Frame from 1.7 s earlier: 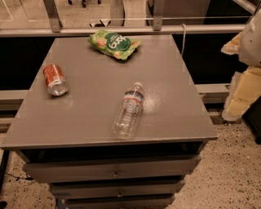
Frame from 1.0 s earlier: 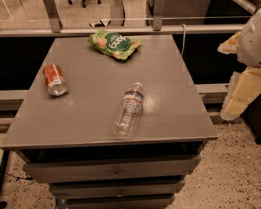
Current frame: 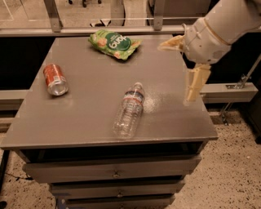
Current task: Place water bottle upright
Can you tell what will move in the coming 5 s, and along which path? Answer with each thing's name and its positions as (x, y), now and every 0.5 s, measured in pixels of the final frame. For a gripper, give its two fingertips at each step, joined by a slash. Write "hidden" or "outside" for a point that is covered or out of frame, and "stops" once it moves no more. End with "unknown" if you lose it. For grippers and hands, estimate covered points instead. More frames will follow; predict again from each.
clear plastic water bottle: (129, 111) (129, 111) (129, 111) (129, 111) (127, 111) (126, 110) (132, 106) (139, 101) (140, 103) (147, 100) (150, 85)
robot gripper with yellow fingers: (158, 48)/(187, 104) (139, 57)/(174, 108) (120, 66)/(161, 113) (109, 76)/(151, 114) (113, 86)/(146, 110) (118, 94)/(142, 106) (125, 91)/(148, 100) (131, 88)/(155, 95) (133, 90)/(156, 97) (138, 84)/(161, 93) (140, 69)/(163, 79)

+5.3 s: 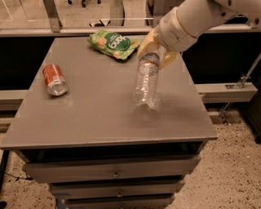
clear plastic water bottle: (148, 76) (141, 68) (137, 67) (134, 62) (134, 56) (127, 48) (122, 45) (116, 42) (118, 45) (124, 51) (131, 56)
robot gripper with yellow fingers: (138, 56)/(160, 68) (133, 47)/(151, 59) (127, 49)/(144, 57) (125, 45)/(141, 51) (124, 40)/(139, 44) (115, 35)/(129, 33) (109, 38)/(124, 25) (102, 38)/(118, 20) (105, 45)/(119, 22) (113, 52)/(128, 31) (121, 56)/(135, 37)

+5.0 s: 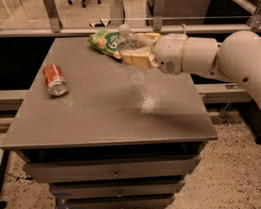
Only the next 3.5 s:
clear plastic water bottle: (131, 56) (137, 59) (139, 61) (141, 62) (143, 63) (142, 66) stops
robot gripper with yellow fingers: (121, 56)/(135, 37) (126, 58)/(141, 41) (130, 59)/(144, 43) (132, 59)/(147, 45) (134, 59)/(149, 47) (132, 65)/(150, 48) (127, 72)/(155, 45) (128, 75)/(164, 43)

